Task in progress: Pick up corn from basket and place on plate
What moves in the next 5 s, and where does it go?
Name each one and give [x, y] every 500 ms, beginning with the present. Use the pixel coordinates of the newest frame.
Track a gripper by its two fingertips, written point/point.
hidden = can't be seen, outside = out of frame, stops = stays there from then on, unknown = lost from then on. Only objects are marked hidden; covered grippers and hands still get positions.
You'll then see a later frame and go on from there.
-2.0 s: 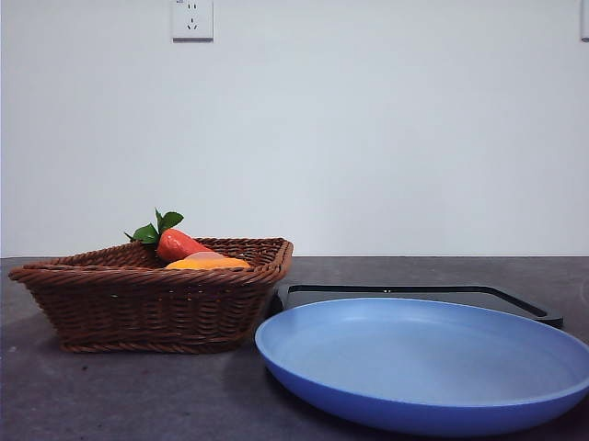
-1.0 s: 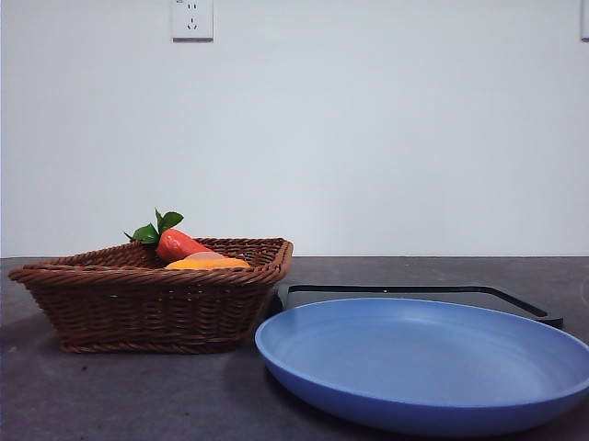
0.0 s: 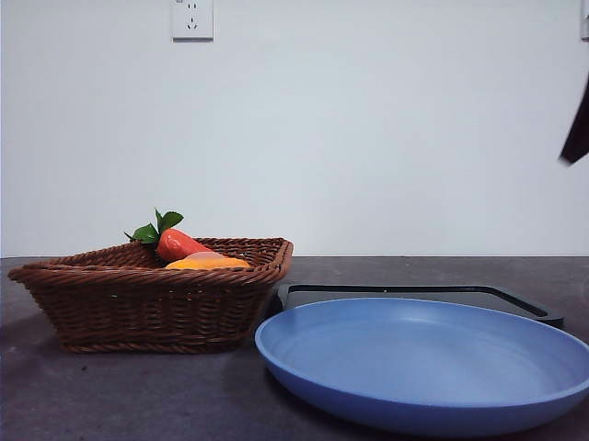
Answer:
orange corn cob: [207, 277] [207, 277] [207, 277] [207, 277] [207, 277] [207, 277] [206, 272] [225, 177] [345, 131] [384, 199] [417, 222]
blue plate: [425, 365] [425, 365] [427, 364] [481, 330] [516, 221] [521, 219] [520, 219] [503, 208] [436, 207] [432, 219] [426, 234]
left gripper: outside outside outside [10, 124]/[60, 76] [156, 206]/[210, 185] [182, 265]/[235, 261] [177, 276]/[223, 281] [199, 176]/[249, 181] [310, 141]/[374, 125] [334, 201]/[403, 185] [357, 138]/[420, 90]
right gripper: [565, 162]/[587, 179] [504, 305]/[549, 328] [524, 348]/[538, 355] [568, 293]/[580, 301] outside outside outside outside [535, 208]/[545, 214] [533, 211]/[543, 217] [521, 231]/[531, 238]

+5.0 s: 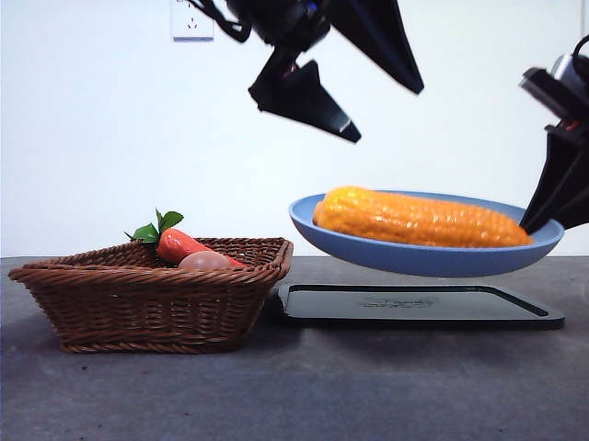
orange corn cob: [418, 221] [407, 233] [401, 271] [399, 279] stops
blue plate: [426, 233] [413, 241] [408, 279] [406, 289] stops
left gripper: [357, 139]/[420, 90] [355, 132]/[418, 82] [355, 132]/[418, 82] [355, 133]/[414, 85] [353, 136]/[404, 94] [362, 128]/[380, 114] [361, 110]/[369, 104] outside outside outside outside
right gripper: [523, 231]/[532, 237] [491, 244]/[499, 250] [484, 280]/[492, 285] [485, 232]/[510, 249] [518, 99]/[545, 121] [512, 58]/[524, 67] [480, 40]/[487, 47] [452, 15]/[459, 22] [442, 2]/[448, 4] stops

